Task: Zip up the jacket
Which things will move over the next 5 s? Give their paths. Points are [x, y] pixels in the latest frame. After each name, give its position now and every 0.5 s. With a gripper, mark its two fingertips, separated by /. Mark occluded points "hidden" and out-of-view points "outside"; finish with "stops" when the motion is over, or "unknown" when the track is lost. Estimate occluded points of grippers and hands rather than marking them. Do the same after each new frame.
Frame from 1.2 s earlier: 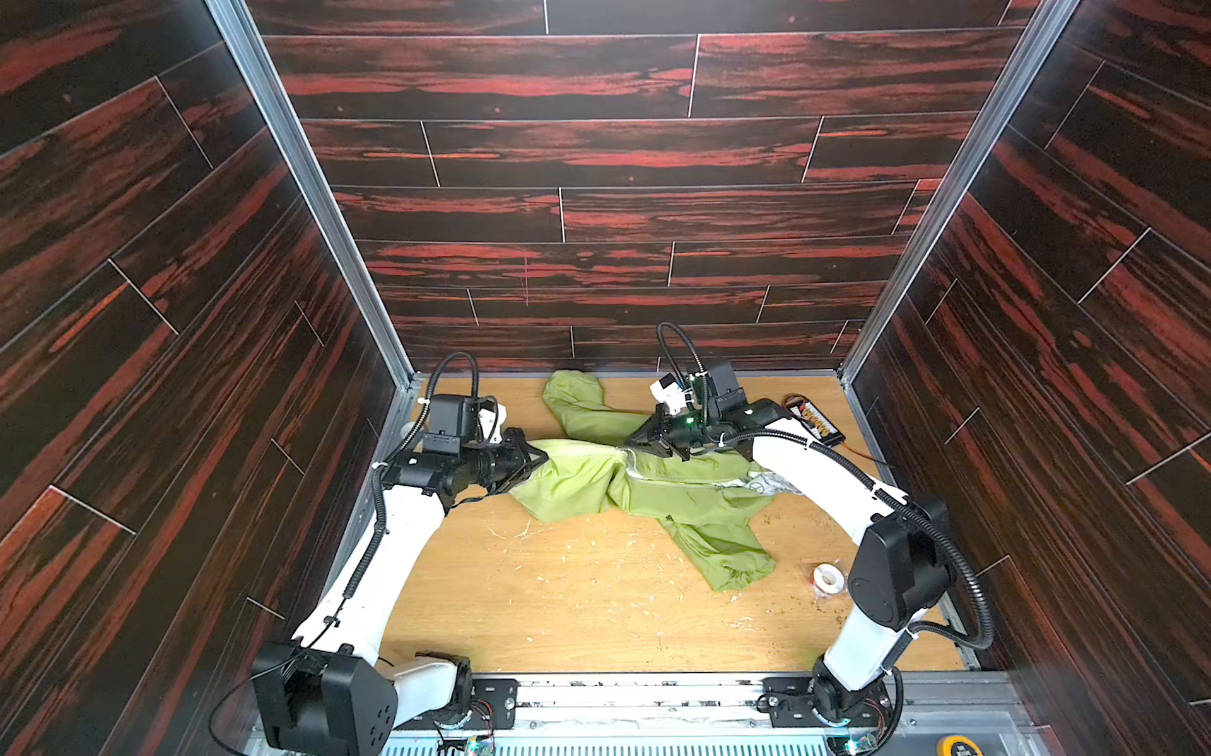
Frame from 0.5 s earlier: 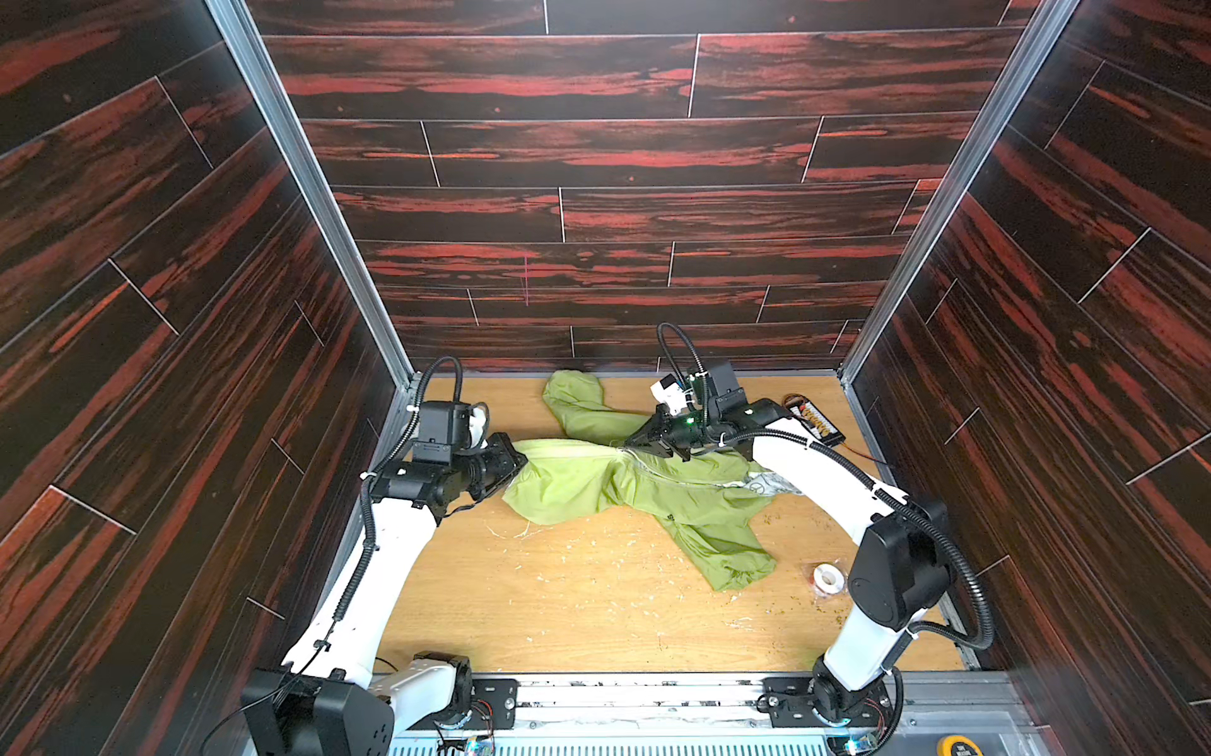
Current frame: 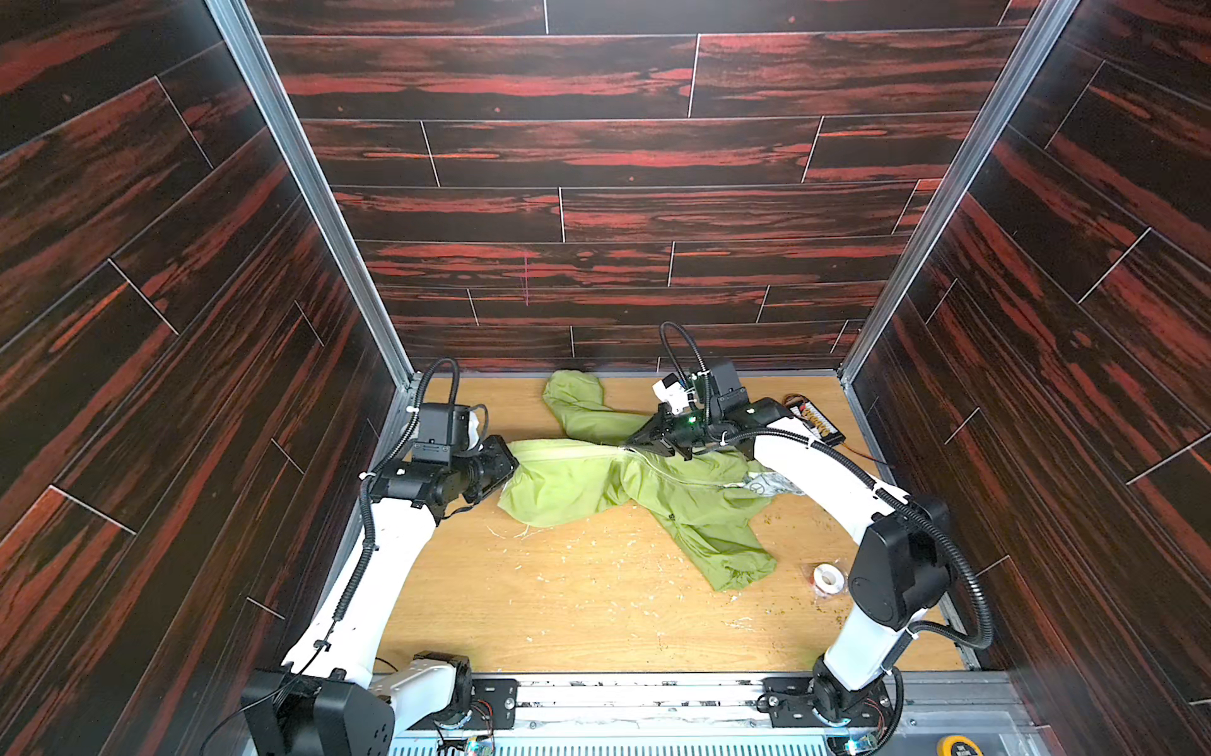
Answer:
robot's left gripper: [514, 464]/[516, 463] [504, 472]/[506, 471] [496, 479]/[498, 478] [491, 484]/[492, 482] [487, 487]/[489, 486] [485, 489]/[487, 488] stops
robot's right gripper: [631, 440]/[631, 440] [631, 440]/[631, 440] [631, 440]/[631, 440] [631, 440]/[632, 440] [632, 441]/[632, 441] [634, 443]/[634, 443] [647, 447]/[647, 447] [657, 448]/[657, 448] [674, 451]/[674, 451] [700, 447]/[700, 447] [722, 445]/[722, 445]

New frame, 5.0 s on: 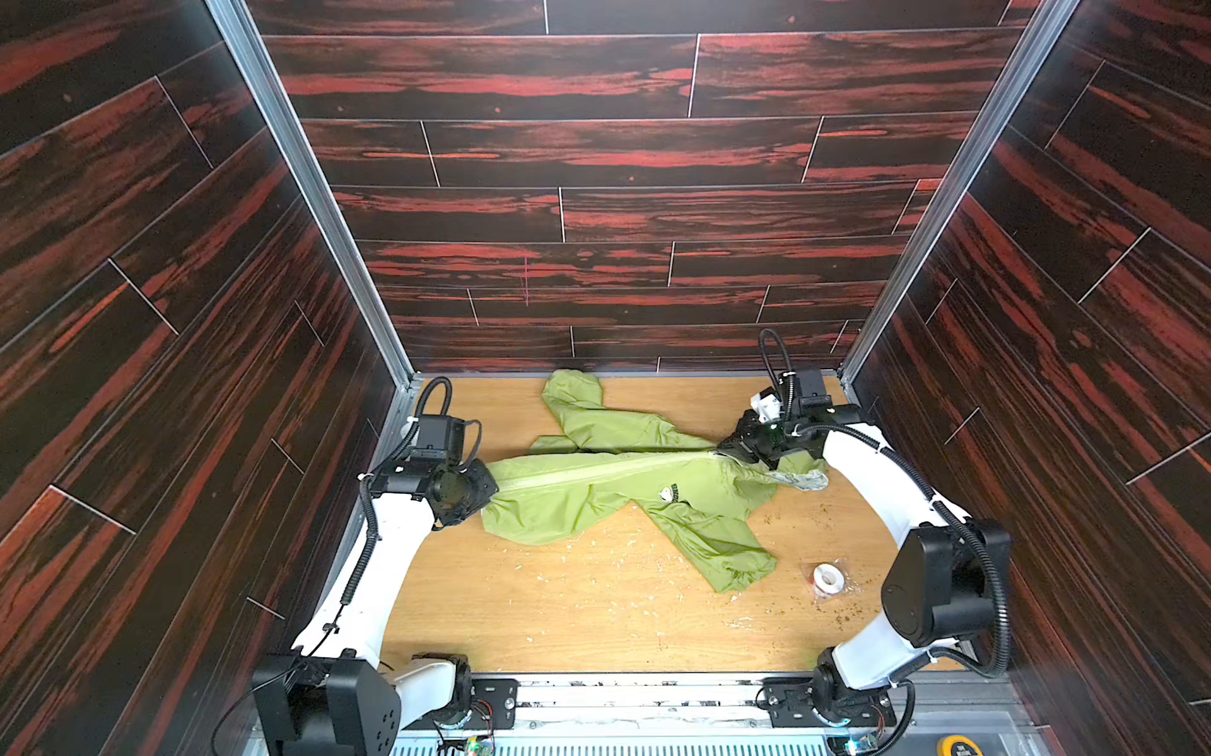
green jacket: [647, 482] [647, 476] [647, 469] [647, 463] [644, 379] [635, 434] [626, 469] stops
robot's left gripper: [483, 496]/[485, 495] [483, 495]/[485, 494] [484, 495]/[486, 494] [491, 418]/[492, 417] [484, 280]/[485, 279] [495, 489]/[496, 487] [461, 542]/[479, 523] [395, 508]/[433, 466] [389, 456]/[438, 432] [425, 497]/[469, 480] [427, 491]/[472, 475]
robot's right gripper: [722, 445]/[722, 445] [749, 447]/[749, 447] [774, 448]/[774, 448] [775, 372]/[775, 372] [816, 227]/[816, 227] [759, 463]/[759, 463] [760, 499]/[777, 515] [812, 433]/[844, 457] [838, 405]/[887, 423] [796, 465]/[840, 475] [788, 463]/[834, 470]

